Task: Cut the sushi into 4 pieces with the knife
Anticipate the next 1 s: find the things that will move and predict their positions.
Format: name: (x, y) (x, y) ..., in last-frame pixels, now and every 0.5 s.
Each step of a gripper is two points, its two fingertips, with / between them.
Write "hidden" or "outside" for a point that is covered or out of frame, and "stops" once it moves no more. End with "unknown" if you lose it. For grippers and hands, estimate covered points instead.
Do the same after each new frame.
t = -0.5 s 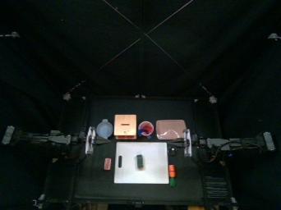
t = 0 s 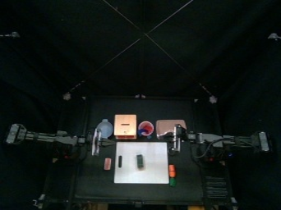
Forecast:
right gripper: (161, 135)/(160, 145) (148, 129)/(147, 141) (144, 129)/(145, 140)

